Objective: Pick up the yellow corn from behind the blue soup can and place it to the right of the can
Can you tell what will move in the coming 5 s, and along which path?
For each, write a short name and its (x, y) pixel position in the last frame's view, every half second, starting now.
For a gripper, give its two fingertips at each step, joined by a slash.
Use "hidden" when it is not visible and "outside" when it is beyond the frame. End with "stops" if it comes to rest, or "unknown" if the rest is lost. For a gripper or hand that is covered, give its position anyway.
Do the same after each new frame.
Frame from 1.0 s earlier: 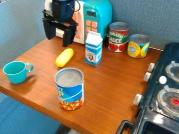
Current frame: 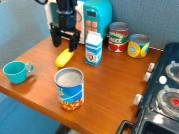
yellow corn: (65, 57) (65, 57) (65, 57) (63, 57) (62, 54) (61, 37) (87, 31) (102, 53) (108, 70) (109, 78) (110, 77)
black robot gripper: (57, 47)/(72, 52) (58, 51)/(72, 56) (56, 55)/(70, 60) (57, 57)/(68, 61) (57, 55)/(68, 58) (55, 38)/(68, 43) (82, 32)/(95, 37) (97, 54)/(110, 58) (102, 71)/(115, 75) (102, 79)/(115, 84) (100, 80)/(115, 86)

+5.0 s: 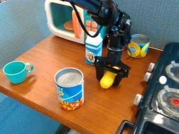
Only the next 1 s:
black robot gripper: (100, 80)/(115, 86) (97, 72)/(116, 77) (65, 50)/(85, 55)

